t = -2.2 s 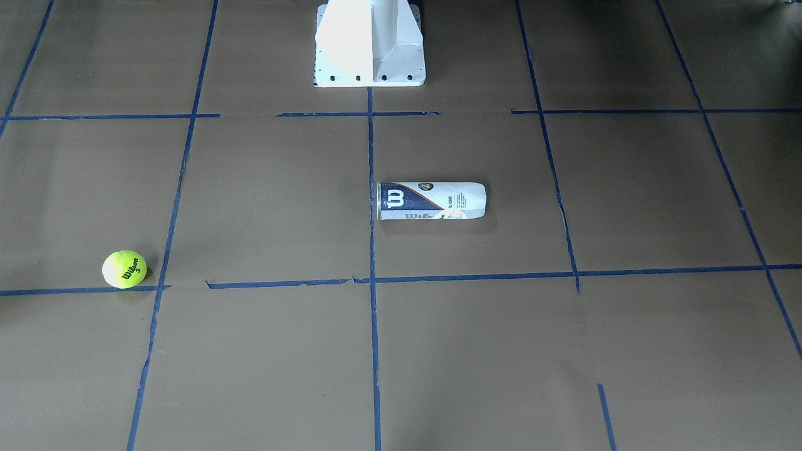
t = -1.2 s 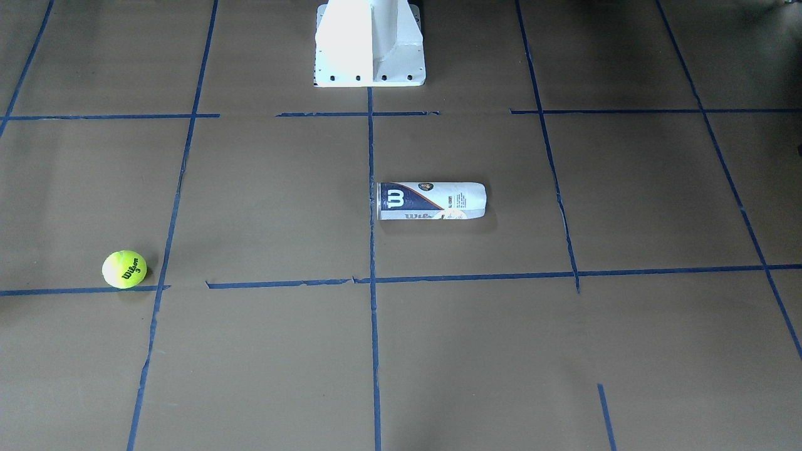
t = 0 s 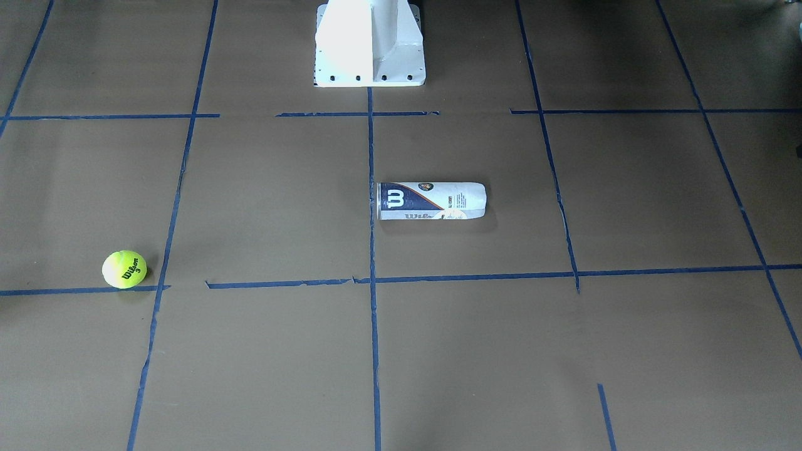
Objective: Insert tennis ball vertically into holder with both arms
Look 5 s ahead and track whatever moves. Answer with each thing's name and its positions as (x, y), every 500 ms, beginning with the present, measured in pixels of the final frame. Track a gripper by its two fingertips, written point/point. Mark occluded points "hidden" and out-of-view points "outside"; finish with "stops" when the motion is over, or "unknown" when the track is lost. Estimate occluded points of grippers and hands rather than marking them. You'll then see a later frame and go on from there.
robot's left gripper: outside/(799, 153) outside/(763, 164) (716, 207)/(673, 176) (562, 207)/(532, 168) (437, 191)/(420, 153) (403, 205)/(395, 168) (392, 205)/(391, 170) (394, 210)/(393, 176) (394, 224)/(394, 191) (398, 226)/(398, 195) (390, 217)/(390, 194)

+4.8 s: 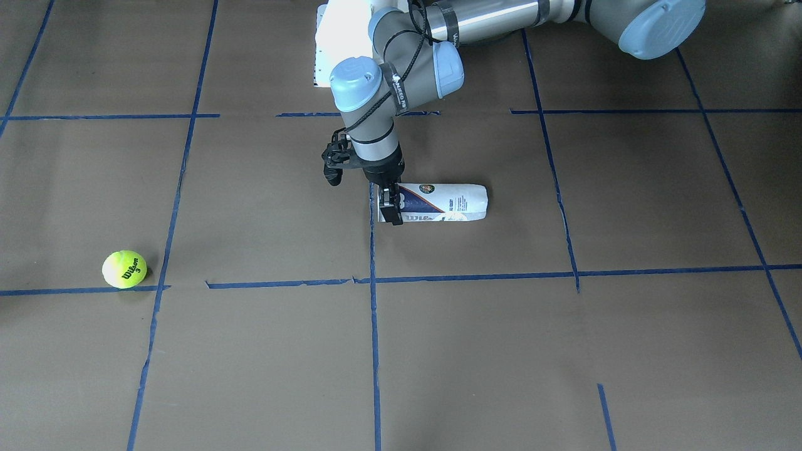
white and blue tennis ball can: (434, 203) (407, 194) (381, 185) (354, 176) (361, 180) (371, 184) stops
yellow tennis ball: (124, 269) (124, 269) (124, 269) (124, 269) (124, 269) (124, 269) (124, 269) (124, 269) (124, 269) (126, 269) (149, 250)
robot's left gripper: (398, 223)/(398, 199) (370, 201)/(366, 178) (344, 186)/(324, 163) (353, 187)/(326, 164) (373, 196)/(346, 173) (380, 198)/(353, 174) (383, 198)/(353, 173) (383, 196)/(350, 168) stops
robot's right gripper: outside outside outside outside outside (41, 224)/outside (90, 266)/(31, 276) (129, 265)/(76, 275) (147, 261)/(98, 271) (155, 263)/(106, 273) (160, 260)/(124, 270)

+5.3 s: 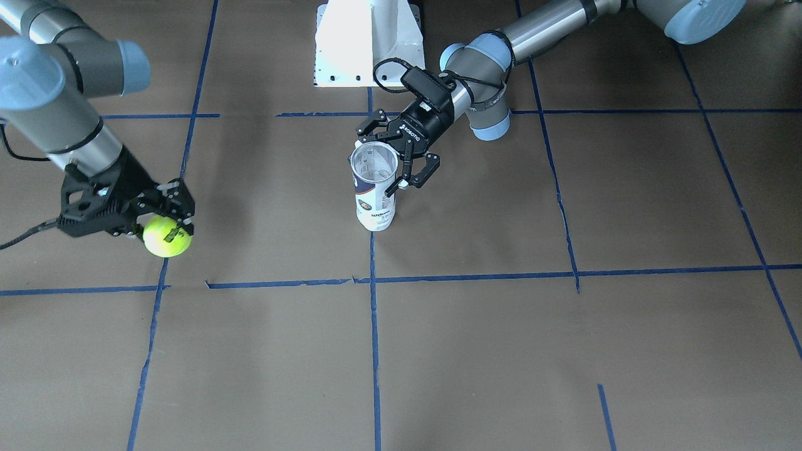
yellow tennis ball: (167, 234) (259, 181) (330, 143) (350, 143) (370, 143) hidden hidden hidden hidden hidden hidden
robot's right gripper: (192, 234)/(155, 244) (289, 170)/(254, 182) (359, 132)/(324, 145) (385, 125)/(349, 136) (394, 139)/(358, 149) (400, 143)/(358, 153) (403, 140)/(355, 153) (387, 141)/(338, 153) (234, 187)/(184, 197) (92, 233)/(37, 244) outside

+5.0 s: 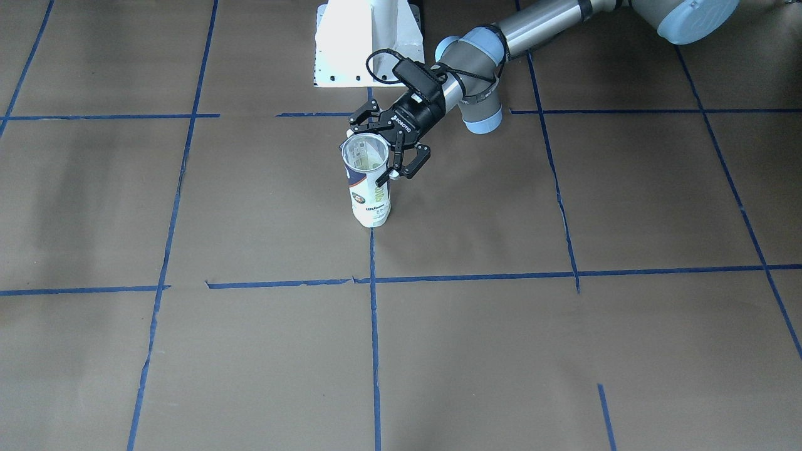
yellow tennis ball: hidden hidden hidden hidden hidden hidden hidden (137, 229) (230, 196) (337, 158) (353, 147)
robot's right gripper: outside outside outside outside outside outside outside (119, 240)/(84, 250) (282, 176)/(251, 185) (357, 149)/(324, 158) (377, 138)/(345, 147)

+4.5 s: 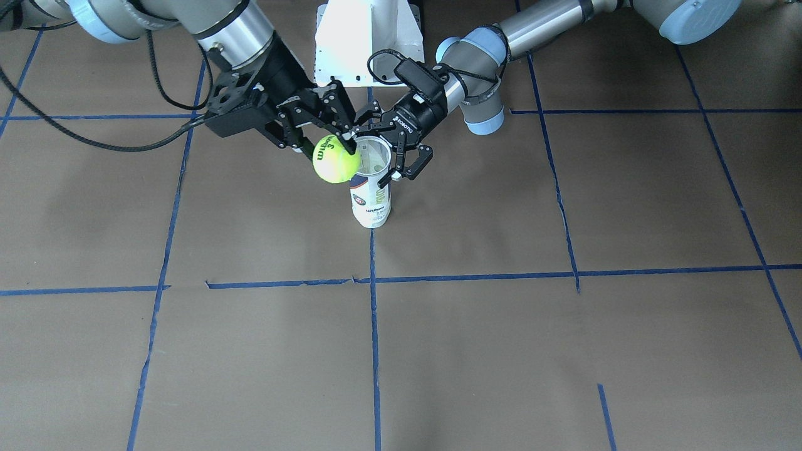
yellow tennis ball: (336, 159) (351, 148) (362, 139) (363, 143) (367, 171) (368, 184) stops
robot's left gripper: (377, 187)/(343, 156) (381, 190)/(346, 159) (381, 190)/(346, 159) (381, 190)/(346, 159) (380, 189)/(345, 158) (377, 186)/(343, 154) (373, 166)/(336, 130) (398, 168)/(351, 129) (474, 232)/(419, 203) (577, 291)/(520, 266) (702, 289)/(644, 272)
robot's right gripper: (353, 150)/(320, 159) (377, 139)/(345, 148) (379, 129)/(346, 137) (382, 126)/(346, 136) (383, 127)/(340, 137) (376, 126)/(329, 138) (274, 154)/(224, 164) (132, 187)/(82, 192) (51, 201)/outside outside outside

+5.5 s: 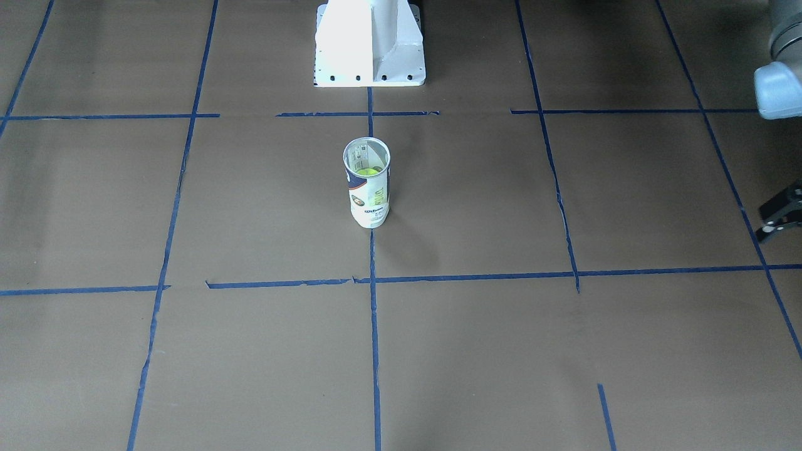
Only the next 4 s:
robot's left gripper: outside/(756, 241) outside outside outside outside outside outside outside outside

